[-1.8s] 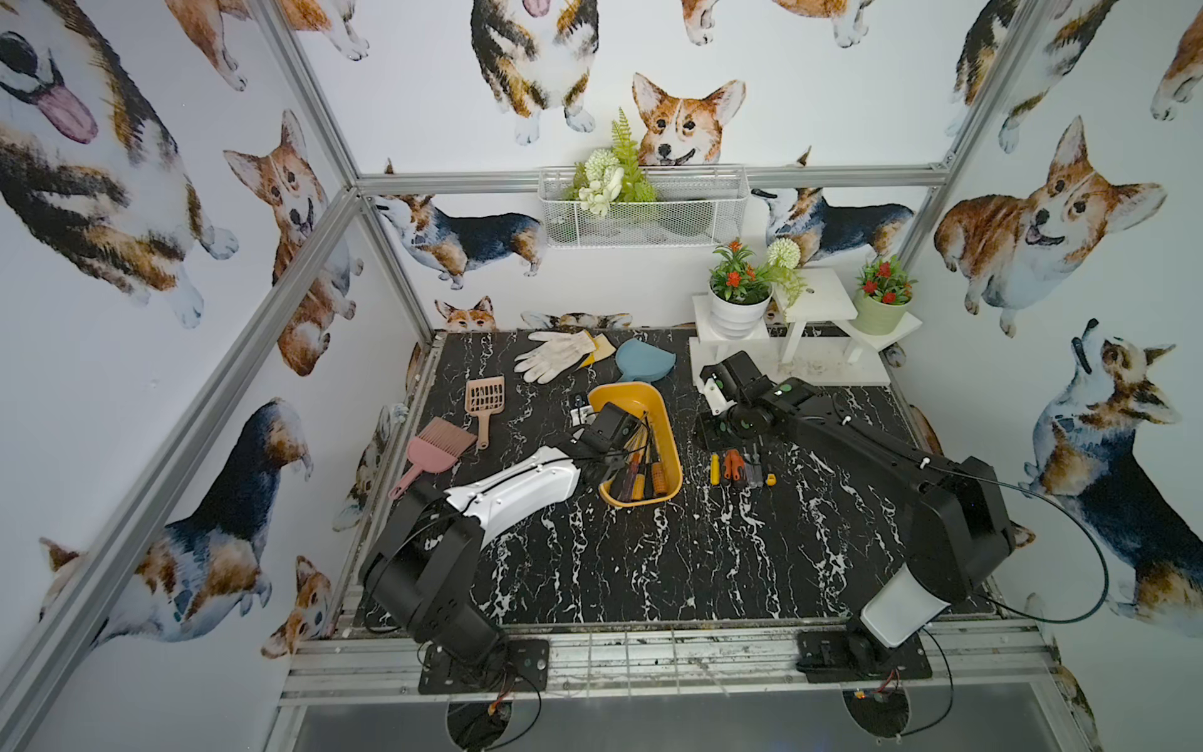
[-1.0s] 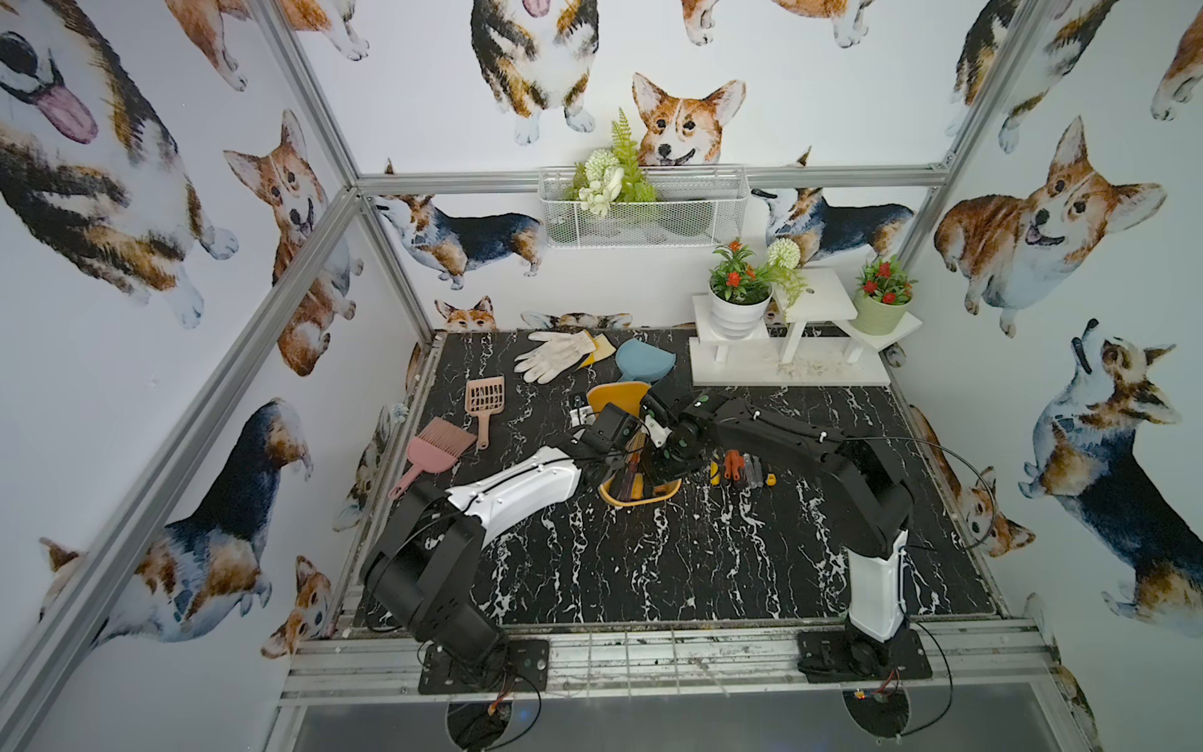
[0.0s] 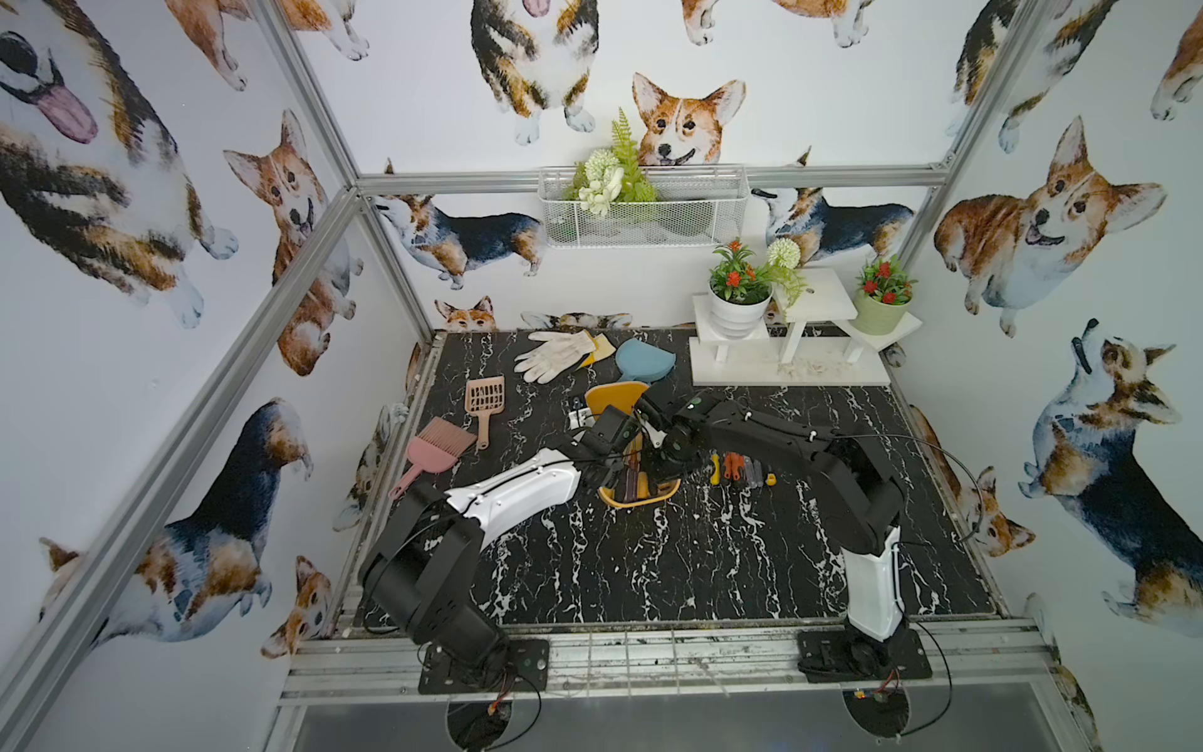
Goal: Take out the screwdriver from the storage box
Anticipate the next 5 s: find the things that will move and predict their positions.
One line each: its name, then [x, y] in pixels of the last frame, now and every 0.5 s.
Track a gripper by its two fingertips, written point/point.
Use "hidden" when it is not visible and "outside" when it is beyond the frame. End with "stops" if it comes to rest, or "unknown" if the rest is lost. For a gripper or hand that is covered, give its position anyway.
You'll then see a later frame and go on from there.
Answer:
brown-handled screwdriver: [654, 468] [688, 461] [723, 455] [751, 453] [755, 463] stops
right gripper: [650, 470]/[658, 472] [685, 463]/[693, 464] [719, 457]/[728, 457] [747, 455]/[757, 455] [750, 466]/[759, 466] [749, 468]/[762, 468] [729, 460]/[744, 460] [691, 462]/[706, 464] [654, 464]/[669, 467] [644, 469]/[660, 471] [643, 473]/[657, 474]

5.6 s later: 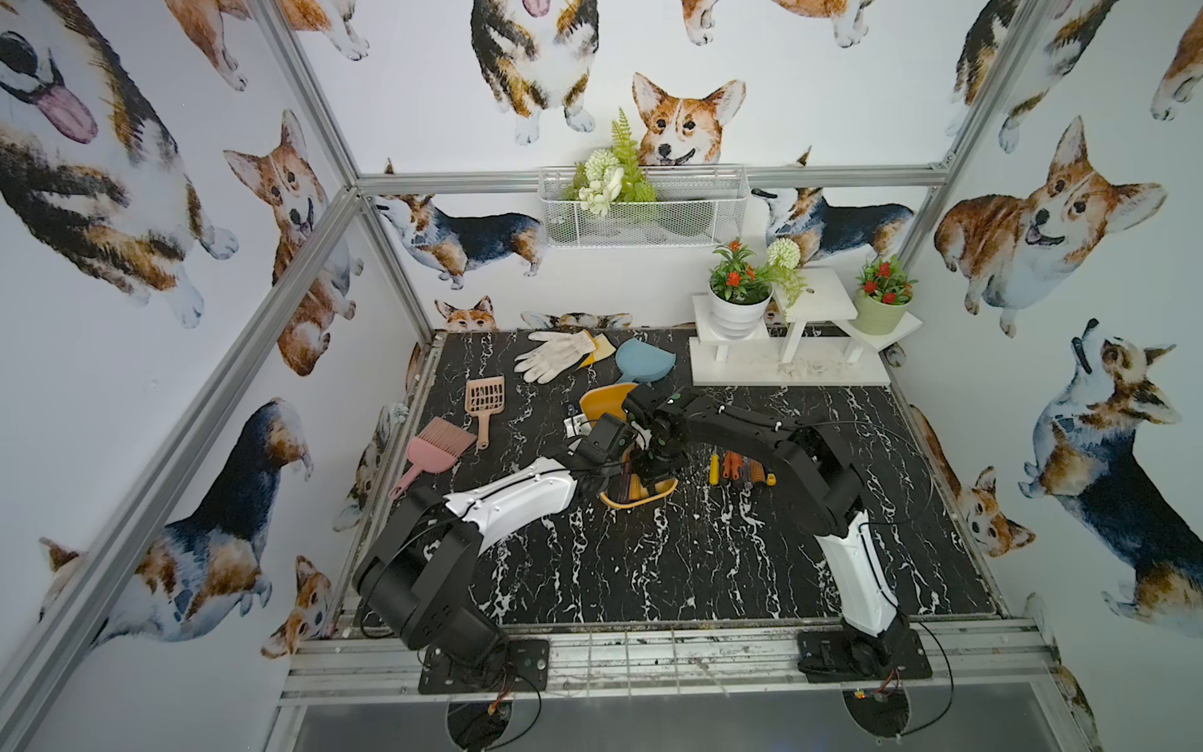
black-handled screwdriver: [649, 474] [652, 472] [660, 457] [713, 434] [754, 444] [767, 461] [778, 461] stops
black screwdriver with yellow cap: [767, 466] [767, 466] [767, 466] [767, 466] [767, 466] [770, 466] [790, 462] stops
right gripper: [645, 476]/[654, 476] [649, 474]/[656, 474] [656, 461]/[664, 461] [709, 436]/[716, 436] [750, 448]/[757, 448] [760, 465]/[770, 464] [763, 464]/[779, 463] [759, 449]/[774, 449] [715, 444]/[730, 446] [668, 453]/[683, 456] [648, 467]/[663, 469]

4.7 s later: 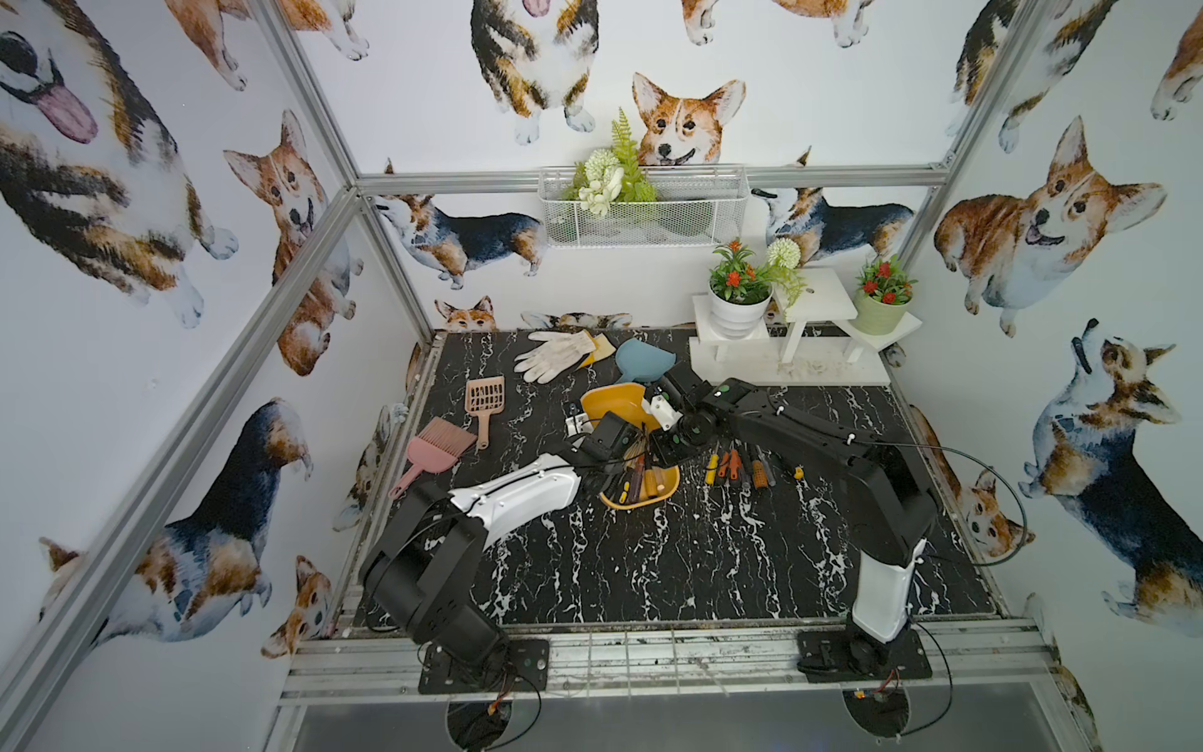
orange and black screwdriver: [647, 472] [649, 472] [650, 472] [650, 472] [652, 471] [655, 468] [657, 462] [658, 461] [666, 453] [706, 437] [738, 438]
right gripper: [650, 461]/[665, 464] [647, 472]/[662, 474] [645, 475]/[660, 476] [646, 476]/[657, 476] [648, 475]/[657, 475] [651, 472]/[658, 472] [653, 467]/[660, 467] [654, 466]/[662, 466] [663, 459]/[670, 459] [703, 442]/[710, 442] [734, 444]/[741, 444]

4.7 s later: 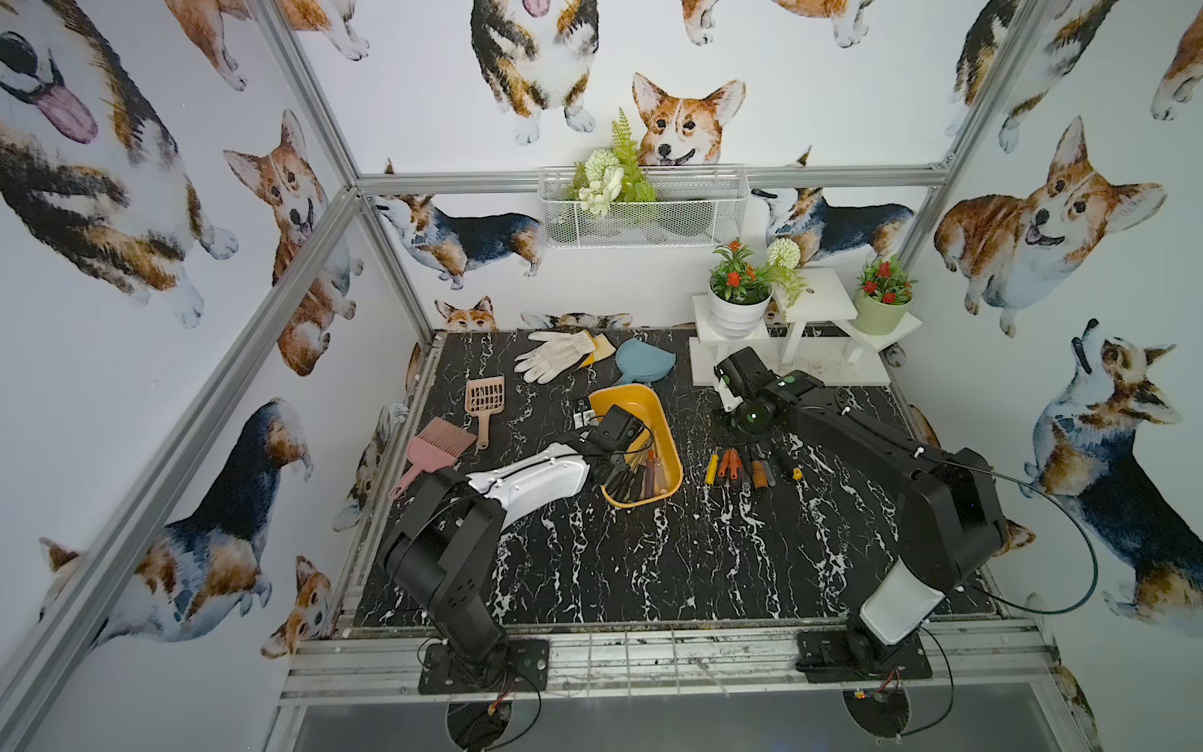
orange and black screwdriver: [727, 431] [744, 444] [743, 451] stops
right gripper: [724, 436]/[731, 436] [741, 449]/[748, 449] [741, 458]/[749, 458] [741, 462]/[750, 462] [739, 461]/[753, 461] [745, 451]/[760, 452] [721, 444]/[736, 446] [667, 455]/[682, 459] [652, 466]/[667, 470] [647, 472]/[662, 474] [643, 476]/[658, 476]

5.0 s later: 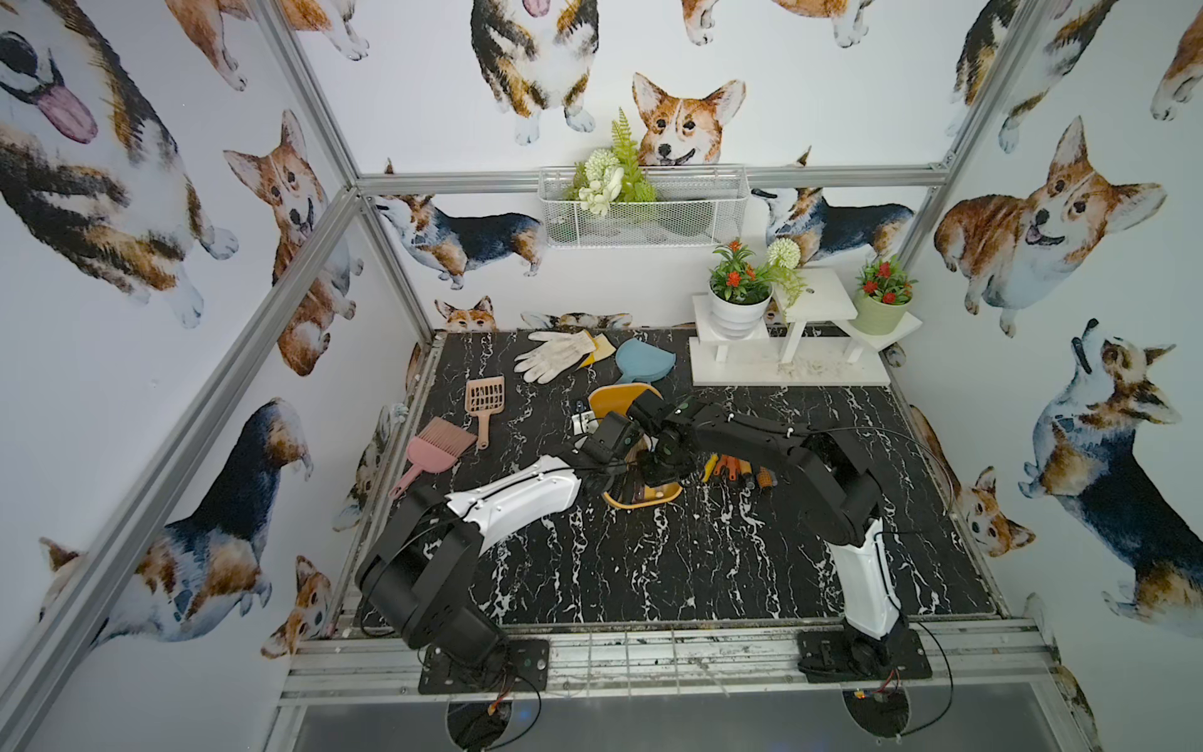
gray-handled screwdriver: [649, 474] [649, 472] [657, 464] [669, 453] [703, 438] [733, 436] [744, 447] [752, 455] stops
right gripper: [643, 476]/[658, 476] [645, 476]/[654, 476] [653, 468]/[662, 468] [665, 459]/[675, 459] [699, 444]/[709, 444] [729, 442]/[739, 442] [740, 451]/[749, 451] [748, 458]/[758, 458] [744, 455]/[759, 457] [722, 447]/[737, 449] [677, 457]/[692, 461]

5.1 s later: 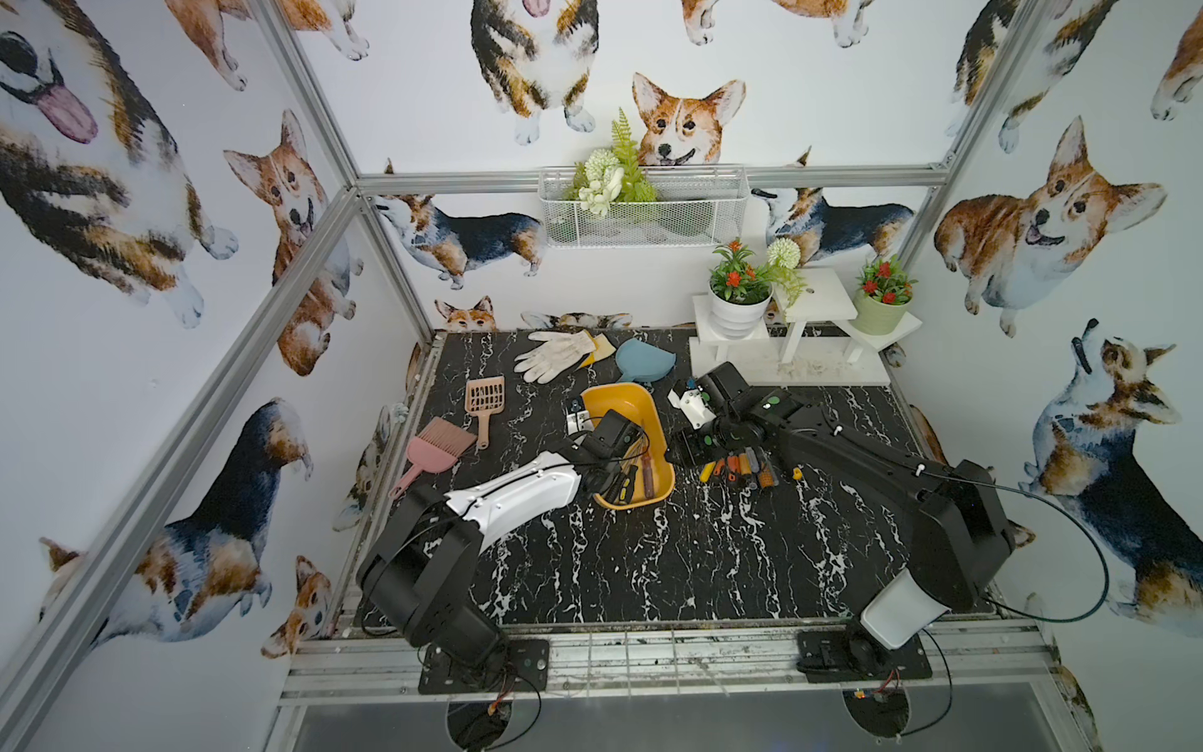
blue and red screwdriver: [649, 472] [649, 474] [650, 474] [650, 474] [657, 475] [661, 469] [674, 449] [727, 446] [766, 457] [777, 464] [778, 464]
right gripper: [671, 459]/[686, 462] [652, 464]/[667, 468] [643, 468]/[658, 470] [644, 468]/[655, 470] [651, 465]/[659, 465] [656, 459]/[663, 459] [672, 441]/[679, 441] [724, 436]/[731, 436] [761, 448]/[768, 448] [770, 458]/[779, 457] [769, 461]/[782, 459]

